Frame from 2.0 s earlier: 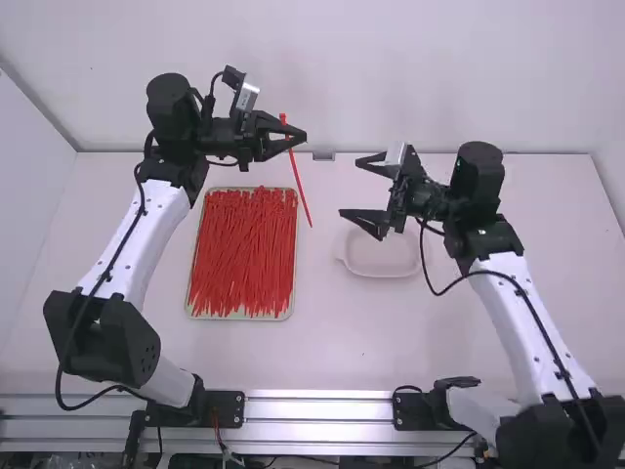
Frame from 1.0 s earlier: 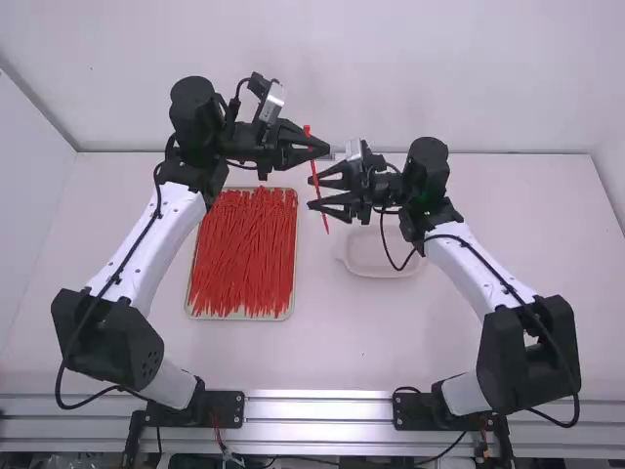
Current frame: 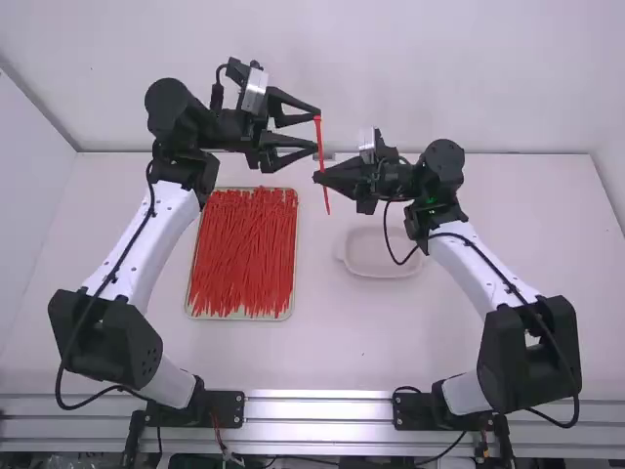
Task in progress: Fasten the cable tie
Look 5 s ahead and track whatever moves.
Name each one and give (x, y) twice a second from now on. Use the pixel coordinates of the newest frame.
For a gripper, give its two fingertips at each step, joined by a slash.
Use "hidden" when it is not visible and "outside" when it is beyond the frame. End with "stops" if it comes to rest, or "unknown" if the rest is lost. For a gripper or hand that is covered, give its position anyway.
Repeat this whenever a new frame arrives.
red cable tie: (322, 165) (320, 162) (317, 159) (316, 157) (312, 168) (300, 180) (300, 176) (301, 177) (302, 179) (300, 201) (302, 205)
robot's left gripper: (320, 114)/(317, 146) (318, 113)/(317, 128) (317, 112)/(317, 118) (320, 117)/(320, 117) (319, 117)/(319, 117) (297, 111)/(297, 111) (299, 108)/(299, 108) (299, 107)/(299, 107) (299, 120)/(299, 120) (301, 141)/(301, 141) (301, 143)/(301, 143)
robot's right gripper: (315, 178)/(315, 178) (309, 171)/(309, 171) (309, 171)/(309, 171) (308, 170)/(308, 170) (305, 195)/(310, 151) (310, 240)/(296, 187) (320, 219)/(316, 163) (329, 219)/(326, 171) (329, 236)/(329, 203) (321, 241)/(320, 211) (313, 245)/(311, 221)

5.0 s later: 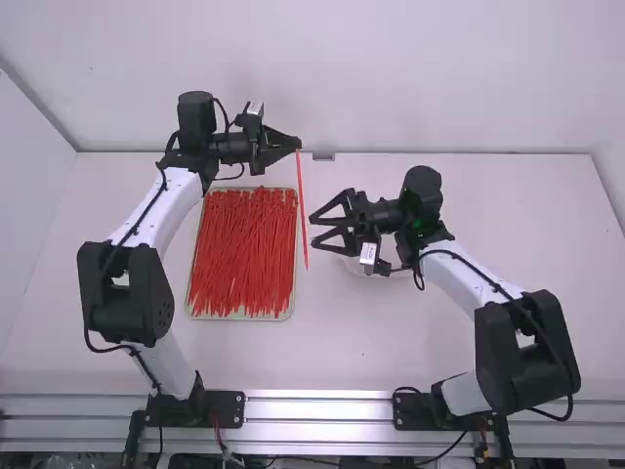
red cable tie: (302, 205) (304, 205) (308, 204) (309, 203) (311, 204) (313, 204) (314, 205) (314, 205) (314, 204) (314, 201) (315, 195)
robot's left gripper: (301, 143)/(301, 143) (305, 144)/(305, 144) (305, 143)/(305, 143) (306, 143)/(306, 143) (309, 144)/(309, 144) stops
robot's right gripper: (313, 245)/(311, 221) (308, 248)/(307, 233) (308, 242)/(307, 239) (307, 240)/(307, 238) (311, 237)/(310, 233) (310, 235)/(310, 235) (310, 235)/(310, 235) (312, 238)/(311, 235) (312, 236)/(312, 236) (312, 236)/(312, 236) (317, 232)/(317, 232)

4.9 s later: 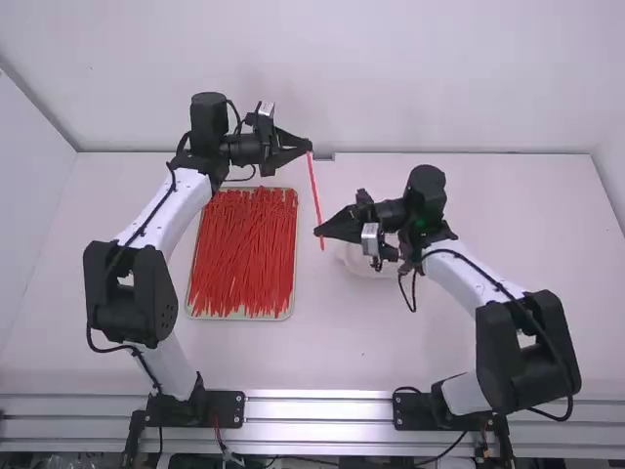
red cable tie: (315, 195) (315, 192) (315, 188) (312, 167) stops
robot's left gripper: (311, 145)/(311, 145) (311, 145)/(311, 145) (311, 142)/(311, 142) (312, 126)/(312, 126) (314, 140)/(314, 140) (314, 143)/(314, 143) (315, 145)/(315, 145) (317, 146)/(317, 146) (318, 145)/(318, 145) (321, 147)/(321, 147) (315, 144)/(315, 144)
robot's right gripper: (317, 233)/(317, 233) (317, 233)/(317, 233) (317, 229)/(317, 229) (307, 196)/(307, 196) (309, 186)/(309, 186) (308, 185)/(308, 185) (300, 183)/(300, 183) (302, 180)/(302, 180) stops

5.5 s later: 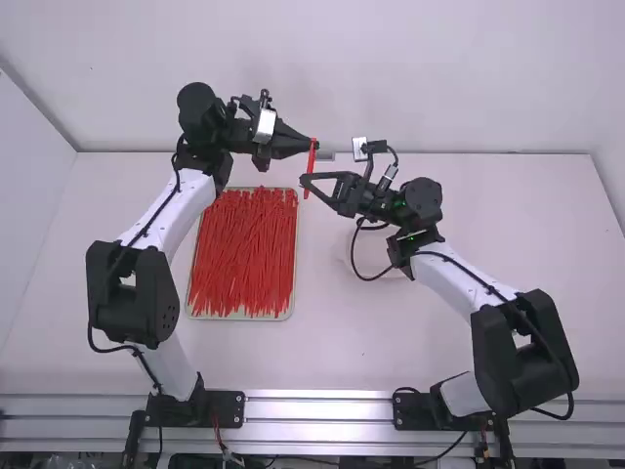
red cable tie: (310, 169) (311, 169) (313, 169) (316, 168) (319, 167) (323, 168) (326, 168) (328, 169) (330, 169) (332, 168) (323, 167)
robot's left gripper: (319, 146)/(319, 146) (319, 146)/(319, 146) (320, 148)/(320, 148) (322, 152)/(322, 152) (329, 154)/(329, 154) (332, 155)/(332, 155) (333, 155)/(333, 155) (335, 156)/(335, 156) (335, 158)/(335, 158) (338, 157)/(338, 157) (333, 154)/(333, 154)
robot's right gripper: (302, 179)/(302, 179) (305, 178)/(305, 178) (306, 174)/(306, 174) (310, 169)/(310, 169) (317, 165)/(317, 165) (323, 163)/(323, 163) (324, 164)/(324, 164) (328, 163)/(328, 163) (330, 161)/(330, 161) (333, 155)/(333, 155) (335, 154)/(335, 154)

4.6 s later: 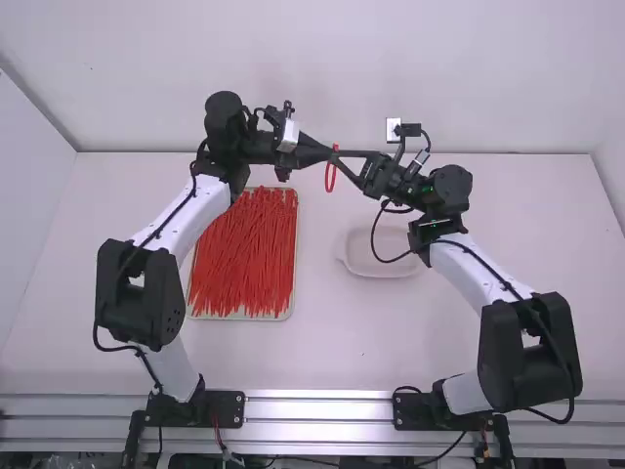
red cable tie: (332, 168) (321, 166) (324, 172) (331, 181) (332, 182) (332, 187) (332, 192) (333, 201) (337, 205) (340, 208) (324, 199)
robot's left gripper: (338, 156)/(338, 156) (328, 156)/(328, 156) (332, 161)/(332, 161) (343, 168)/(343, 168) (343, 171)/(343, 171) (342, 175)/(342, 175) (340, 183)/(340, 183) (337, 201)/(337, 201) (330, 224)/(330, 224) (328, 236)/(328, 236) (319, 229)/(319, 229)
robot's right gripper: (333, 155)/(333, 155) (339, 151)/(339, 151) (335, 152)/(336, 151) (335, 150)/(335, 150) (335, 152)/(335, 152) (335, 156)/(335, 156) (337, 160)/(337, 160) (348, 156)/(348, 156) (355, 154)/(355, 154) (363, 151)/(363, 151) (375, 143)/(373, 141)

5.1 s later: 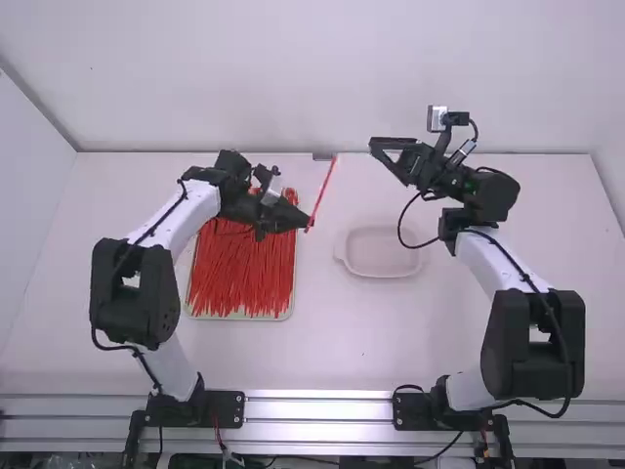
red cable tie: (319, 196) (313, 159) (316, 148) (321, 145) (324, 141) (327, 134) (342, 142) (356, 150) (366, 171) (375, 195) (384, 220)
robot's left gripper: (314, 223)/(314, 223) (306, 187)/(306, 187) (306, 180)/(306, 180) (313, 182)/(313, 182) (316, 179)/(316, 179) (318, 174)/(316, 183) (315, 144)/(314, 179) (294, 164)/(302, 183) (291, 180)/(298, 199) (282, 200)/(293, 213) (279, 218)/(293, 229)
robot's right gripper: (373, 147)/(371, 142) (343, 163)/(344, 161) (324, 168)/(328, 161) (313, 168)/(318, 160) (313, 165)/(314, 163) (315, 165)/(315, 165) (330, 166)/(330, 166) (352, 176)/(352, 176) (365, 198)/(365, 198) (370, 221)/(370, 221) (377, 245)/(377, 245)

